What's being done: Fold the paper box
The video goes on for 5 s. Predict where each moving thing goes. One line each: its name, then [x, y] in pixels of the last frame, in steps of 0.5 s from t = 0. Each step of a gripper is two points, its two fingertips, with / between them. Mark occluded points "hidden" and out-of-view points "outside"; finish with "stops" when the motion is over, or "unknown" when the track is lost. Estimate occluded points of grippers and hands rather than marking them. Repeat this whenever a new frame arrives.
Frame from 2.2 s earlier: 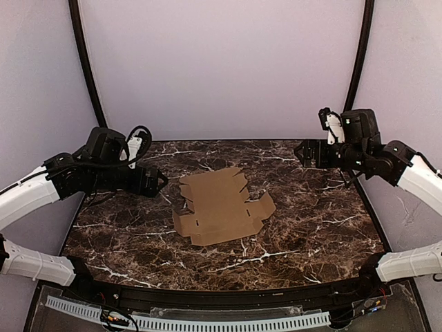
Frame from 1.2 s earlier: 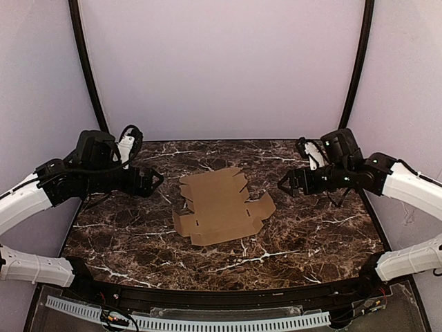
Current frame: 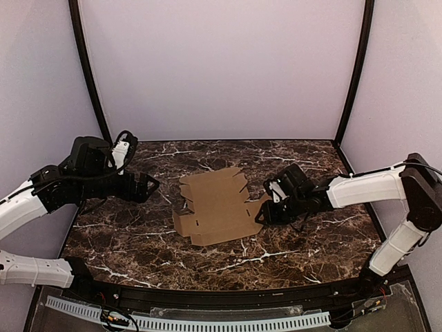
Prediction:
brown cardboard box: [220, 207] [218, 209] [215, 211] [211, 213] [215, 222] [220, 231] [217, 232] [213, 233] stops
robot's left gripper: [133, 176]/[159, 184] [132, 177]/[158, 185] [131, 178]/[157, 186] [132, 173]/[158, 181] [135, 175]/[160, 183] [141, 178]/[164, 188] [143, 183]/[165, 193] [142, 183]/[164, 193] [159, 179]/[182, 189] [192, 180]/[207, 188] [211, 178]/[219, 186]
robot's right gripper: [256, 220]/[264, 221] [257, 223]/[259, 223] [258, 222]/[258, 222] [253, 200]/[253, 200] [260, 199]/[260, 199] [256, 200]/[255, 200] [238, 199]/[237, 199] [238, 191]/[228, 166] [252, 180]/[263, 149] [275, 198]/[298, 182] [284, 205]/[307, 193]

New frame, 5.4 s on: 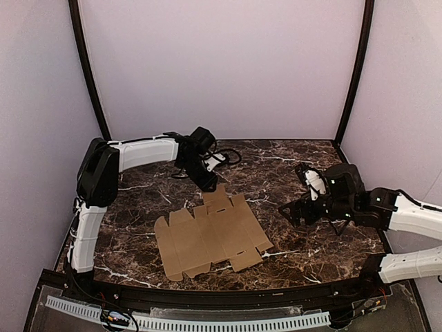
brown cardboard box: [211, 234] [223, 233] [222, 233] [215, 236] [218, 235] [222, 233] [223, 234] [222, 234] [221, 230] [221, 229] [220, 233]
robot's left gripper: [208, 185]/[214, 191] [212, 190]/[213, 191] [208, 190]/[208, 190] [182, 196]/[182, 196] [180, 197]/[180, 197] [180, 196]/[181, 196] [181, 195]/[182, 196] [181, 196]/[181, 197] [177, 194]/[182, 197] [180, 180]/[187, 183] [196, 177]/[197, 178]
robot's right gripper: [280, 209]/[302, 197] [275, 211]/[297, 198] [276, 202]/[300, 191] [268, 201]/[293, 195] [252, 188]/[270, 180] [247, 197]/[256, 190] [249, 197]/[255, 191] [250, 198]/[251, 197] [251, 199]/[251, 199] stops

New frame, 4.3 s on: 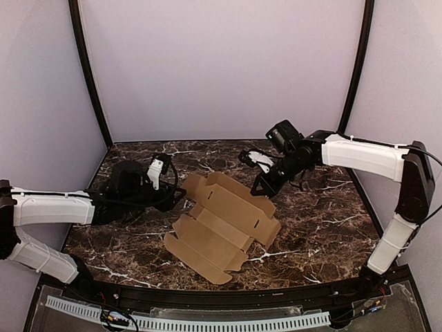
brown cardboard box: [222, 228] [220, 232] [219, 233] [217, 233] [219, 236] [219, 239] [218, 241] [219, 245] [221, 244] [225, 244] [228, 245]
robot's left gripper: [175, 187]/[185, 192] [191, 174]/[191, 174] [204, 185]/[205, 185] [211, 192]/[212, 192] [198, 191]/[199, 191] [187, 206]/[188, 207] [189, 220]/[189, 220] [197, 227]/[198, 227] [200, 230]/[201, 230] [187, 202]/[187, 202] [166, 189]/[171, 190]
robot's right gripper: [252, 194]/[252, 194] [249, 200]/[250, 200] [247, 200]/[247, 199] [246, 200]/[246, 200] [251, 205]/[251, 205] [252, 209]/[252, 209] [251, 211]/[251, 211] [251, 213]/[251, 213] [251, 216]/[251, 216] [251, 209]/[251, 209] [247, 209]/[247, 209]

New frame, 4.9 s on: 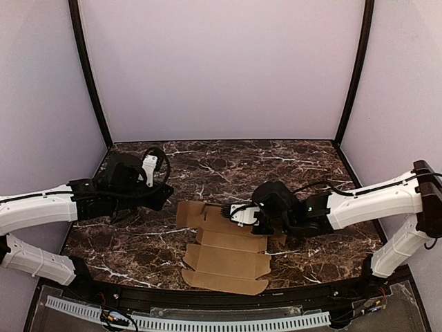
brown cardboard box: [228, 246] [228, 240] [227, 235] [228, 235] [229, 235] [229, 233] [229, 239] [227, 240] [226, 240] [222, 242] [220, 242]
robot's left gripper: [168, 189]/[172, 190] [171, 194]/[179, 195] [180, 204]/[187, 206] [183, 210]/[188, 211] [186, 214]/[191, 216] [189, 223]/[195, 225] [195, 220]/[203, 225] [199, 222]/[208, 227] [199, 220]/[205, 224] [199, 218]/[201, 218] [203, 217]/[204, 217]
robot's right gripper: [247, 209]/[247, 209] [245, 206]/[245, 206] [244, 205]/[244, 205] [244, 207]/[244, 206] [241, 209]/[241, 208] [241, 208]/[241, 208] [242, 215]/[242, 215] [240, 215]/[240, 215] [238, 217]/[238, 216] [232, 219]/[232, 217] [221, 230]/[228, 210]

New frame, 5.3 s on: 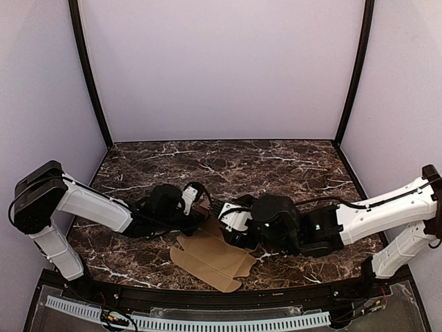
brown cardboard box: [220, 242] [222, 245] [226, 250] [228, 251] [229, 252] [229, 252] [226, 252] [224, 251] [223, 247] [220, 242] [217, 238]
robot's left gripper: [203, 217]/[204, 217] [210, 219]/[211, 220] [221, 220]/[222, 221] [224, 221]/[225, 222] [223, 223]/[225, 227] [224, 221]/[227, 226] [228, 220]/[229, 221] [227, 219]/[227, 220] [211, 209]/[213, 210] [196, 207]/[197, 208] [192, 214]/[193, 215]
robot's right gripper: [221, 227]/[233, 202] [242, 205]/[246, 199] [237, 205]/[237, 205] [226, 205]/[227, 205] [224, 209]/[224, 209] [224, 210]/[224, 210] [223, 211]/[224, 211] [226, 211]/[226, 211] [237, 196]/[248, 188] [249, 207]/[261, 199] [242, 208]/[256, 205]

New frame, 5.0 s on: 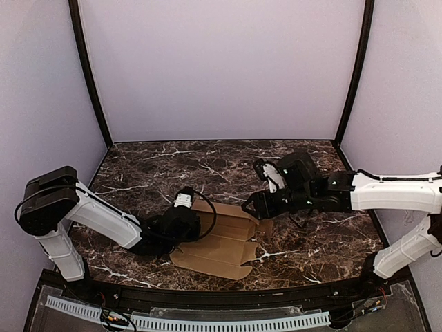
brown cardboard box: [218, 238] [217, 237] [218, 238] [218, 239] [218, 238] [218, 237] [218, 237] [220, 233] [213, 217] [214, 216] [216, 214]
robot's left gripper: [193, 214]/[194, 214] [189, 215]/[190, 215] [190, 216]/[192, 216] [190, 216]/[192, 216] [190, 216]/[191, 216] [190, 216]/[192, 216] [190, 216]/[191, 216] [191, 211]/[192, 211] [184, 199]/[186, 199] [187, 200]/[188, 200] [193, 201]/[194, 201]
robot's right gripper: [243, 207]/[257, 203] [241, 216]/[255, 214] [236, 207]/[248, 208] [237, 201]/[248, 204] [244, 212]/[256, 214] [236, 209]/[245, 212] [236, 210]/[243, 213] [241, 197]/[253, 201] [273, 187]/[287, 191] [273, 212]/[286, 216] [259, 207]/[265, 213]

